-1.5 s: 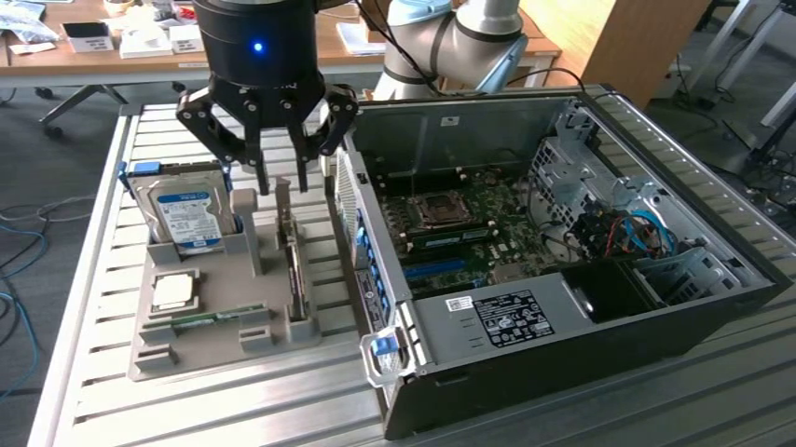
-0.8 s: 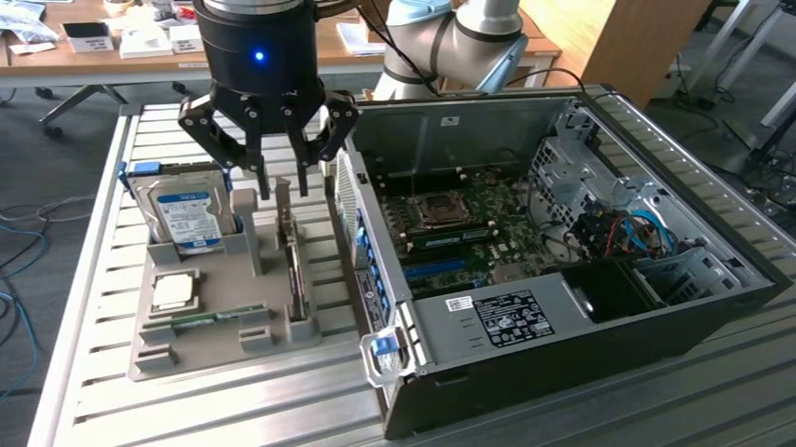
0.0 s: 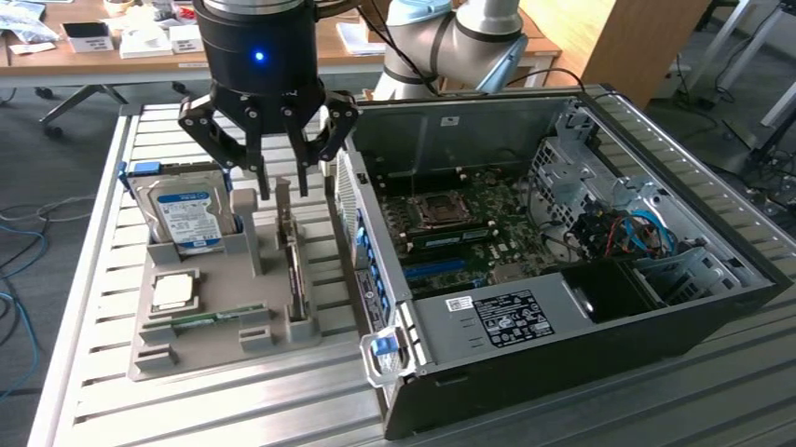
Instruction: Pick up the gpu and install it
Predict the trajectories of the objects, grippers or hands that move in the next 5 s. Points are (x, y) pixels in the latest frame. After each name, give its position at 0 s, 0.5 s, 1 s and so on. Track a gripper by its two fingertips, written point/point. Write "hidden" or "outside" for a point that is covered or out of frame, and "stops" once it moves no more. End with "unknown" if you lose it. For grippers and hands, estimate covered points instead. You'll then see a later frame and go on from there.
gripper: (302, 191)/(267, 194) (302, 194)/(268, 197) (302, 199)/(269, 202) (302, 199)/(269, 202) (302, 200)/(269, 203) (302, 201)/(268, 204) (301, 207)/(268, 210) (301, 211)/(268, 214) (301, 211)/(268, 214) (301, 213)/(268, 216) (301, 217)/(269, 220)

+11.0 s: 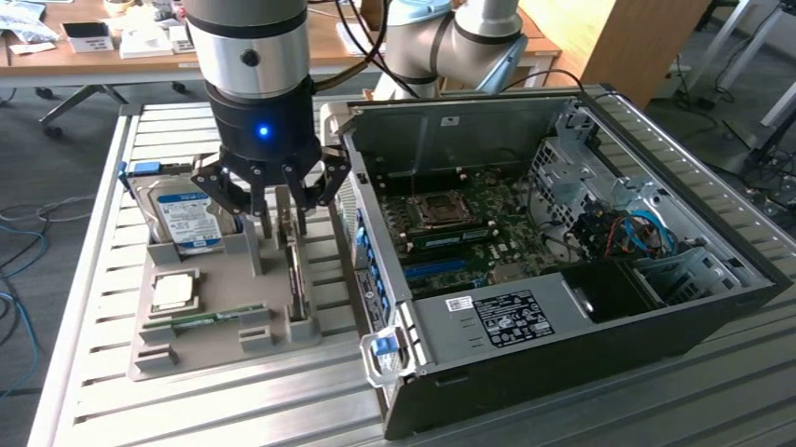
gripper: (301, 230)/(270, 233) (301, 231)/(270, 234) (300, 235)/(269, 238) (300, 239)/(269, 243) (301, 241)/(270, 245) stops

